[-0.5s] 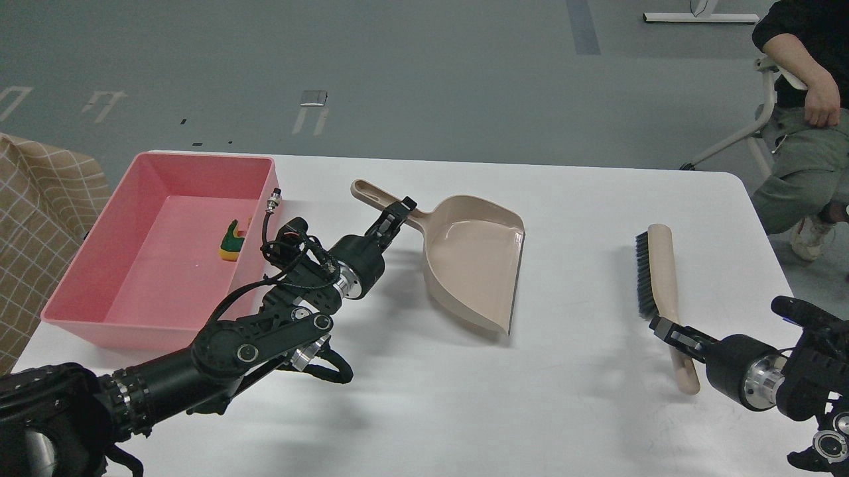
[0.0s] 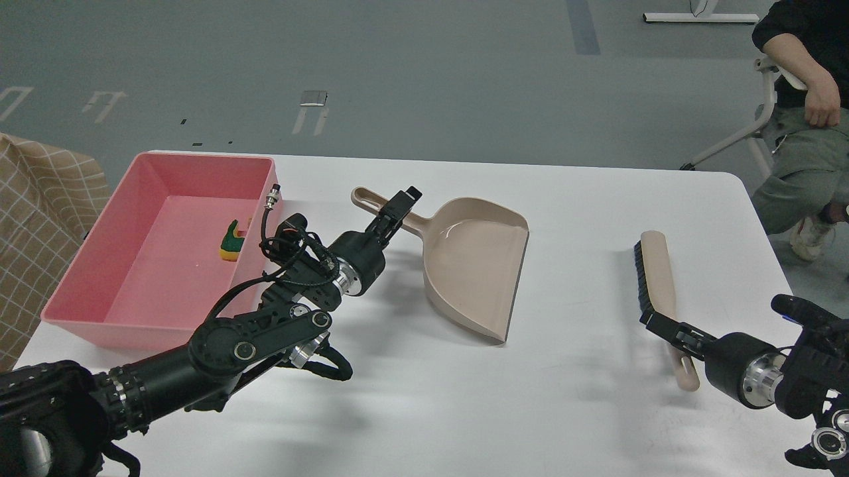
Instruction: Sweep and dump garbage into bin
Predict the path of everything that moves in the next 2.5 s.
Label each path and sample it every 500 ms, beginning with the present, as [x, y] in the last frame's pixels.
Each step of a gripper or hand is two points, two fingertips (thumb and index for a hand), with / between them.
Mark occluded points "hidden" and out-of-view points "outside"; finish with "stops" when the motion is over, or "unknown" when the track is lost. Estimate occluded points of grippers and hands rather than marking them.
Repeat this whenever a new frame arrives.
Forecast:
person's hand: [837, 118]/[832, 126] [837, 118]/[832, 126] [837, 118]/[832, 126] [840, 115]/[834, 124] [827, 97]/[820, 108] [815, 81]/[808, 93]
robot's left gripper: [420, 189]/[399, 221] [376, 183]/[352, 210] [340, 163]/[315, 188] [343, 91]/[323, 123] [374, 37]/[365, 80] outside/[405, 7]
robot's right gripper: [642, 314]/[678, 333] [642, 309]/[678, 328] [639, 294]/[676, 315] [670, 231]/[703, 260] [811, 48]/[793, 106] outside/[756, 46]

